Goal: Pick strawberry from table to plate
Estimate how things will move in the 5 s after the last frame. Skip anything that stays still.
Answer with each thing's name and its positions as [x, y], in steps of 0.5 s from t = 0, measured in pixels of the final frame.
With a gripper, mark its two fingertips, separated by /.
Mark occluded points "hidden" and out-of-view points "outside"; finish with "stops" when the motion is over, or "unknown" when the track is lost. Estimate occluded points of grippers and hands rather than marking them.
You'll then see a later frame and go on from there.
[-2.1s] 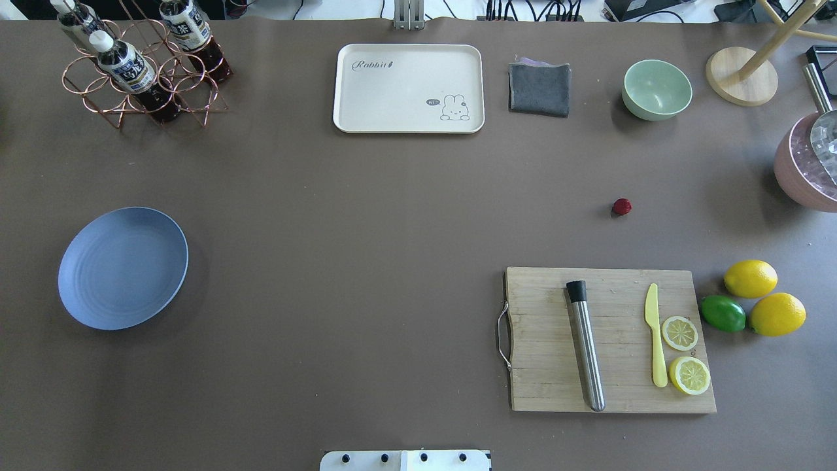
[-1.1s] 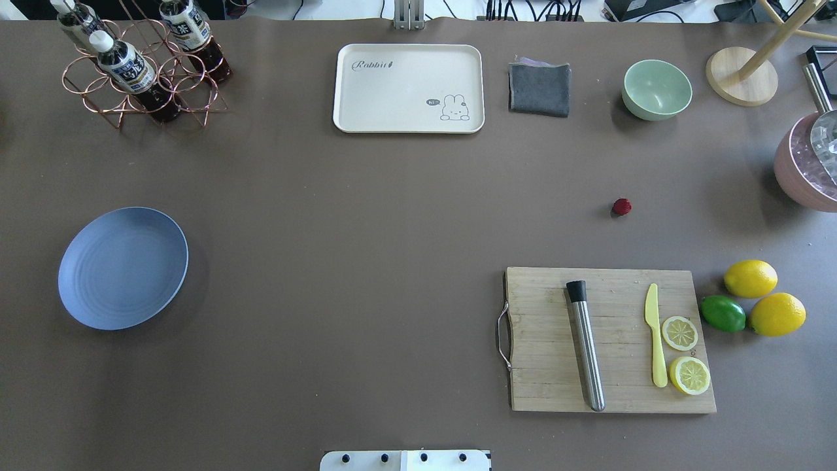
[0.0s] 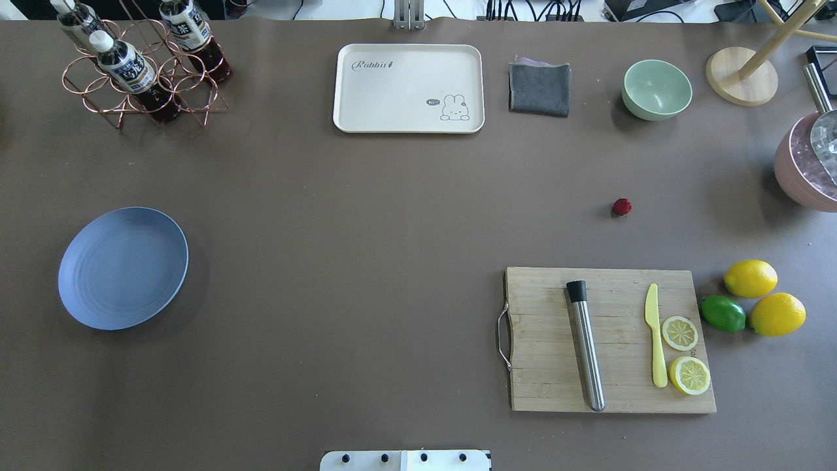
blue plate: [123, 268] [123, 268] [123, 268] [123, 268] [123, 268] [123, 268] [123, 268] [123, 268] [123, 268] [130, 277] [199, 230]
robot's left gripper: outside outside outside outside outside [28, 195]/[63, 206] [54, 226]/[87, 236] [59, 241]/[89, 252] [77, 254]/[92, 261] [86, 257]/[88, 258] [134, 212]/[136, 212]

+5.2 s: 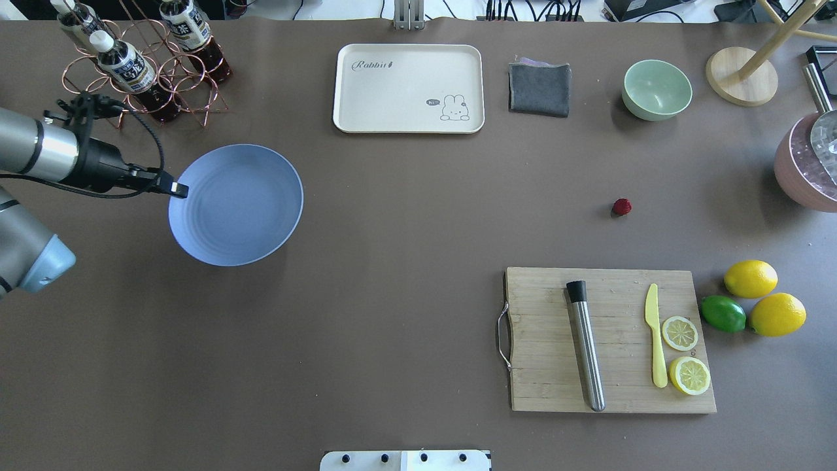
blue plate: [235, 204] [307, 207] [399, 221] [404, 227] stops
robot's left gripper: [185, 194]/[187, 194] [290, 199]/[291, 199] [342, 210]/[344, 210] [337, 211]/[352, 212] [249, 184]/[286, 187] [99, 169]/[136, 179] outside outside outside stops
robot's right gripper: outside outside outside outside outside [760, 186]/[805, 184] [665, 181]/[709, 182] [615, 187]/[660, 189] [605, 203]/[649, 204] [600, 209]/[640, 209] [602, 206]/[625, 206]

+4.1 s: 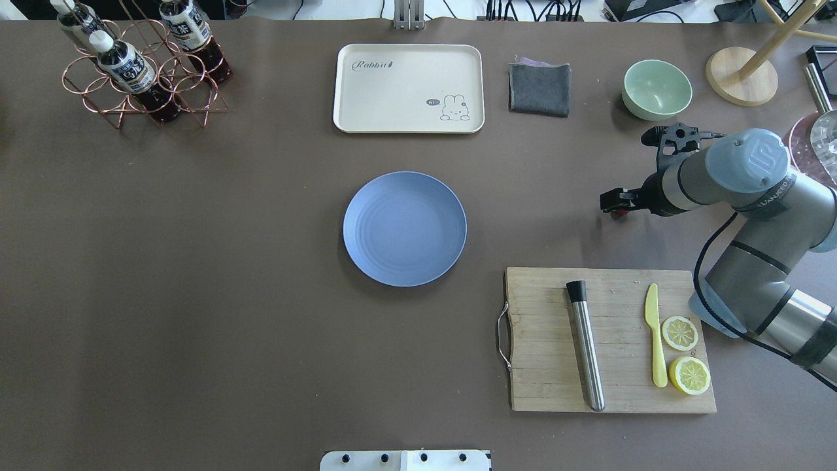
red strawberry: [621, 207] [619, 204] [616, 200] [580, 186] hidden hidden hidden hidden hidden hidden hidden
robot's right gripper: [604, 207]/[647, 207] [597, 207]/[636, 207] [605, 204]/[621, 204] [575, 184]/[591, 185] [481, 190]/[497, 194] [414, 219]/[431, 223] [399, 229]/[416, 232] [396, 230]/[413, 233] [395, 231]/[413, 233] [386, 225]/[425, 231] [410, 183]/[459, 192]

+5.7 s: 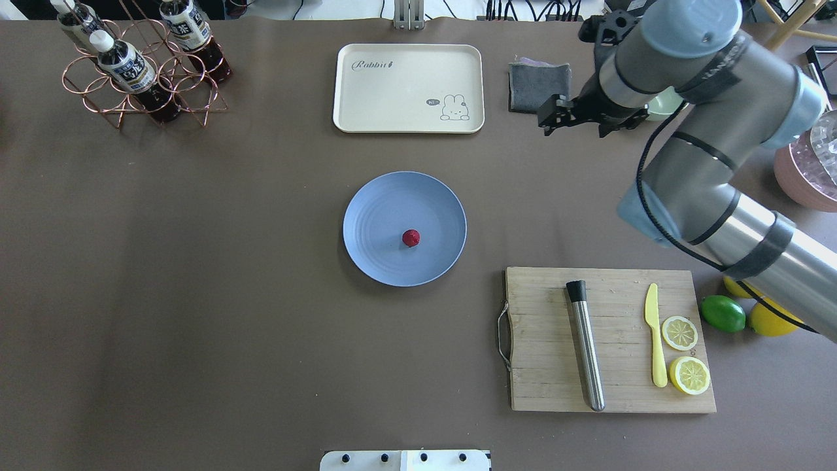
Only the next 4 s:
robot's right gripper: [544, 131]/[594, 132] [692, 132]/[743, 125] outside outside outside outside outside outside outside

